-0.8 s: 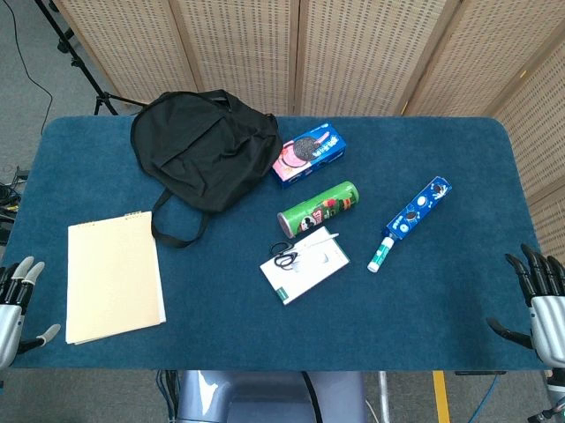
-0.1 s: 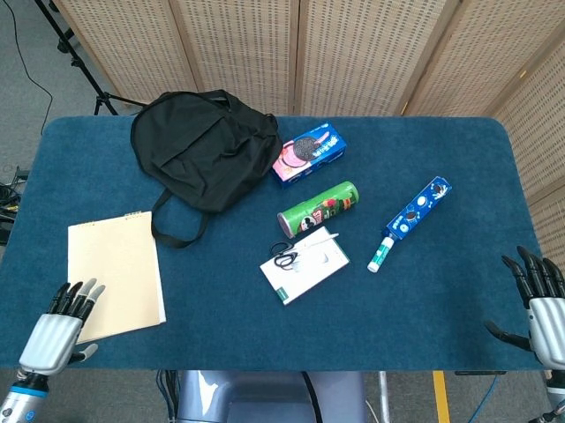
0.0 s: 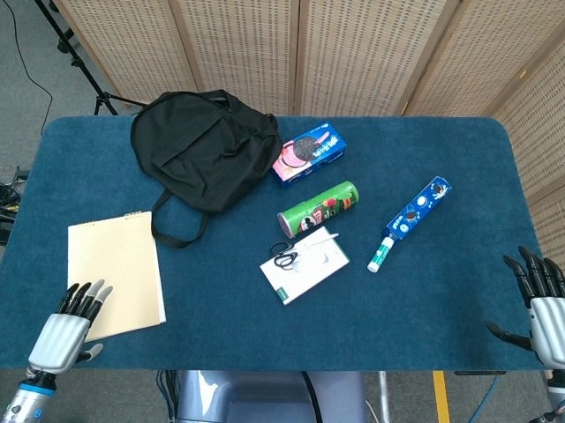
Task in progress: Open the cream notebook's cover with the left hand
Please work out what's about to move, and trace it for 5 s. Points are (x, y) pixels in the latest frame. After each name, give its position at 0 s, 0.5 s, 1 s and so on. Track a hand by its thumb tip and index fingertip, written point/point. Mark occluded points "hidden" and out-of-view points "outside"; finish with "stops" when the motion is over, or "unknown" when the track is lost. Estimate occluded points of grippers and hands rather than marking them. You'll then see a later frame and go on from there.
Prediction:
cream spiral notebook: (113, 277) (113, 277) (113, 277) (113, 277) (112, 276) (112, 275) (112, 274) (112, 271) (113, 270) (117, 274) (124, 287)
left robot hand: (101, 345)/(111, 287) (100, 348)/(109, 291) (85, 346)/(92, 289) (81, 344)/(85, 286) (77, 342)/(78, 285) (72, 340)/(72, 283) (69, 337)/(70, 290) (66, 332)/(71, 307) (66, 328)/(71, 313) (76, 335)/(83, 322) (96, 358)/(105, 344)

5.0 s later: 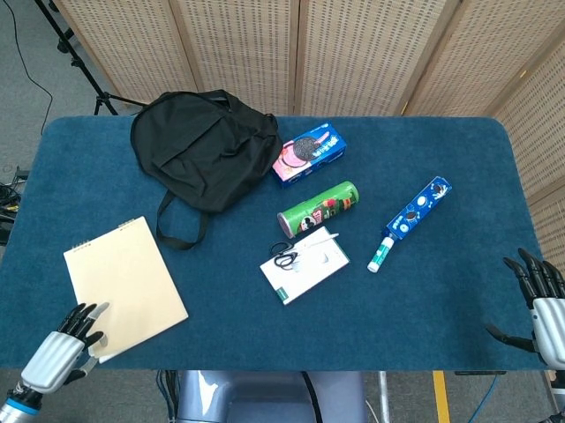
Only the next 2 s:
cream spiral notebook: (124, 287) (130, 315) (129, 314) (111, 290) (99, 271)
left robot hand: (96, 358)/(105, 344) (109, 387)/(119, 374) (79, 319)/(86, 292) (41, 253)/(36, 226) (14, 233)/(7, 216)

